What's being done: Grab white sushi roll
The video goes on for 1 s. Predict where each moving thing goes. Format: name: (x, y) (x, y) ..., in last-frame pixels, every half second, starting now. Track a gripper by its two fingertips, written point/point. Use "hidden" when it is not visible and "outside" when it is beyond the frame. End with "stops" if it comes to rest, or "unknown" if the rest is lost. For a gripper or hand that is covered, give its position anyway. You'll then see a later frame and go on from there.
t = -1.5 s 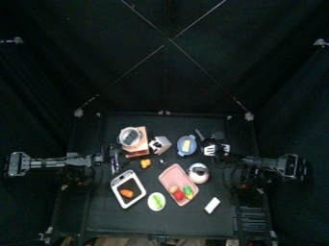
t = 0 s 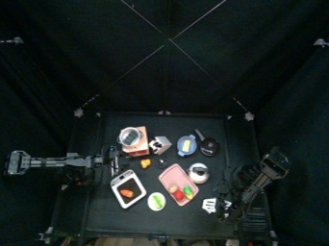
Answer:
robot's right gripper: (202, 198)/(212, 199) (206, 206)/(217, 208) (205, 206)/(216, 208)

